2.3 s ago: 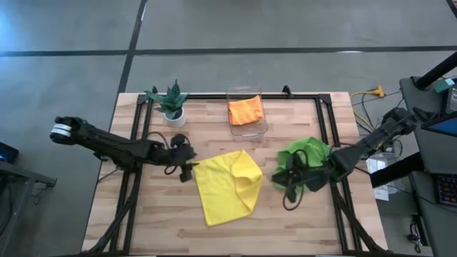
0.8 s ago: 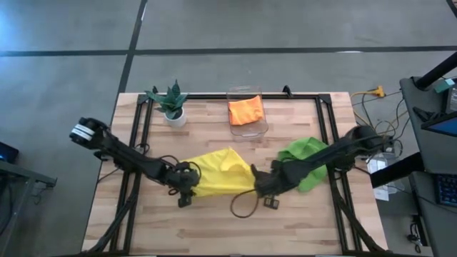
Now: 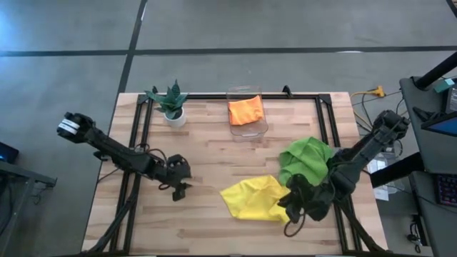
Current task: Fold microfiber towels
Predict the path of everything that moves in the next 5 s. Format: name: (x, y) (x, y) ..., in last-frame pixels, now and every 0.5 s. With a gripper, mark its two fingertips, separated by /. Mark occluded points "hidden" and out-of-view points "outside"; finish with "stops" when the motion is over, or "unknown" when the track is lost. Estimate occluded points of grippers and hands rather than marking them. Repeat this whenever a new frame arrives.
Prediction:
robot's left gripper: (190, 177)/(191, 185) (200, 170)/(202, 178) (202, 171)/(204, 179) (202, 172)/(204, 179) (203, 172)/(205, 179) (203, 172)/(205, 180) (203, 172)/(205, 180) (204, 172)/(206, 180) (211, 172)/(212, 180) (233, 174)/(234, 182) (251, 185)/(252, 192)
robot's right gripper: (279, 205)/(280, 202) (275, 205)/(276, 198) (282, 205)/(280, 199) (279, 211)/(276, 205) (270, 216)/(267, 211) (272, 215)/(268, 210) (272, 209)/(270, 206) (269, 205)/(268, 205) (278, 184)/(278, 183) (297, 179)/(298, 179) (301, 183)/(301, 183)

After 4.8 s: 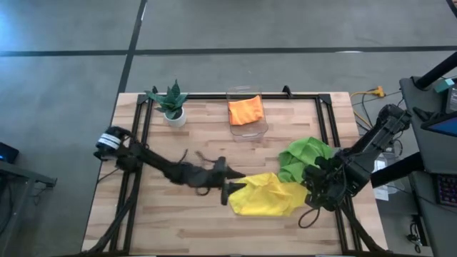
yellow microfiber towel: (266, 195) (266, 195) (266, 195) (266, 195) (266, 187) (266, 175) (266, 164) (254, 164) (258, 177) (268, 191) (268, 191)
robot's left gripper: (245, 176)/(246, 183) (256, 184)/(257, 191) (256, 181)/(258, 188) (258, 181)/(259, 188) (260, 183)/(262, 189) (257, 189)/(257, 189) (243, 165)/(243, 165) (221, 161)/(221, 161) (230, 181)/(230, 182) (235, 196)/(235, 203) (248, 184)/(250, 191)
robot's right gripper: (301, 183)/(301, 183) (301, 183)/(301, 183) (301, 184)/(301, 184) (301, 184)/(301, 184) (301, 184)/(301, 184) (301, 184)/(301, 184) (301, 169)/(301, 169) (302, 158)/(302, 158) (301, 159)/(301, 159) (302, 164)/(302, 163) (302, 165)/(302, 164)

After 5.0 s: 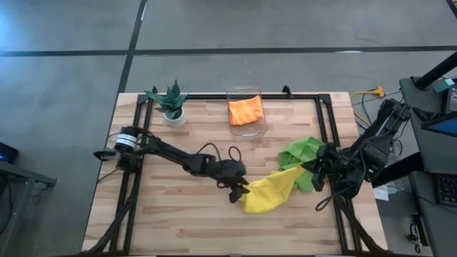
yellow microfiber towel: (268, 191) (268, 191) (266, 184) (250, 178) (237, 213) (229, 235) (227, 221) (226, 206) (225, 197) stops
robot's left gripper: (248, 184)/(250, 191) (247, 188)/(248, 190) (247, 175)/(247, 175) (212, 163)/(212, 163) (175, 215)/(175, 215) (179, 205)/(179, 205) (187, 177)/(187, 177) (189, 168)/(189, 168) (186, 166)/(186, 166) (179, 161)/(184, 165) (187, 169)/(190, 176)
robot's right gripper: (302, 165)/(302, 165) (302, 167)/(302, 167) (302, 167)/(302, 167) (295, 171)/(295, 171) (292, 220)/(292, 220) (287, 214)/(287, 214) (276, 182)/(276, 182) (268, 169)/(268, 169) (265, 164)/(265, 164) (263, 155)/(265, 154) (264, 186)/(267, 180)

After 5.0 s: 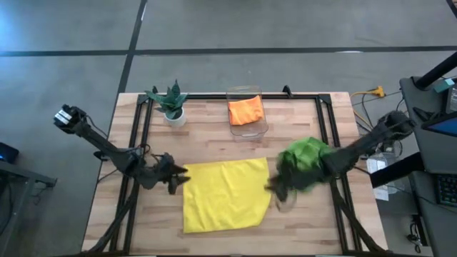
yellow microfiber towel: (226, 194) (226, 194) (226, 194) (226, 196) (223, 196) (222, 196) (220, 194) (220, 193) (217, 191) stops
robot's left gripper: (187, 169)/(190, 176) (207, 194)/(207, 204) (217, 204)/(216, 215) (212, 209)/(211, 216) (206, 209)/(206, 214) (204, 208)/(204, 213) (205, 208)/(204, 213) (204, 208)/(204, 213) (209, 203)/(209, 208) (208, 202)/(208, 206) (205, 203)/(205, 208)
robot's right gripper: (264, 186)/(267, 180) (254, 252)/(256, 245) (239, 247)/(242, 241) (243, 232)/(246, 227) (268, 224)/(269, 223) (261, 239)/(262, 238) (246, 220)/(247, 219) (286, 200)/(286, 200) (270, 216)/(270, 216) (258, 219)/(258, 219) (247, 209)/(247, 209)

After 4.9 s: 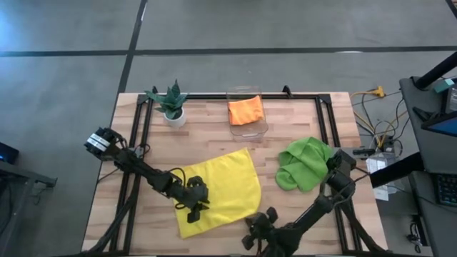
yellow microfiber towel: (216, 192) (213, 193) (211, 193) (208, 191) (208, 191) (208, 192) (208, 191) (208, 191) (207, 194) (206, 197) (205, 199)
robot's left gripper: (205, 203)/(205, 208) (203, 205)/(203, 209) (199, 203)/(199, 207) (203, 200)/(203, 203) (227, 201)/(227, 201) (237, 201)/(237, 201) (237, 196)/(237, 196) (236, 194)/(236, 194) (236, 200)/(236, 200) (237, 207)/(237, 207) (236, 204)/(236, 204)
robot's right gripper: (245, 216)/(245, 216) (277, 181)/(277, 181) (261, 206)/(261, 206) (257, 211)/(257, 211) (260, 193)/(260, 193) (252, 193)/(253, 192) (253, 212)/(253, 212) (255, 214)/(255, 214) (254, 197)/(254, 197) (250, 186)/(251, 185) (236, 204)/(236, 204)

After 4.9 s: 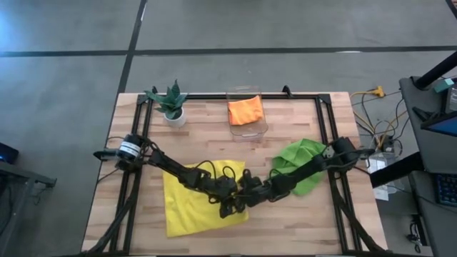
robot's left gripper: (237, 204)/(237, 204) (233, 202)/(233, 202) (239, 197)/(239, 197) (235, 207)/(235, 207) (234, 208)/(234, 208) (232, 214)/(232, 214) (232, 213)/(232, 213) (220, 199)/(220, 199) (183, 211)/(183, 211) (175, 229)/(175, 229) (173, 236)/(173, 240)
robot's right gripper: (236, 200)/(236, 200) (247, 221)/(247, 221) (251, 216)/(251, 216) (252, 220)/(253, 217) (248, 221)/(250, 218) (249, 197)/(251, 196) (253, 187)/(255, 186) (255, 197)/(256, 195) (254, 205)/(255, 203) stops

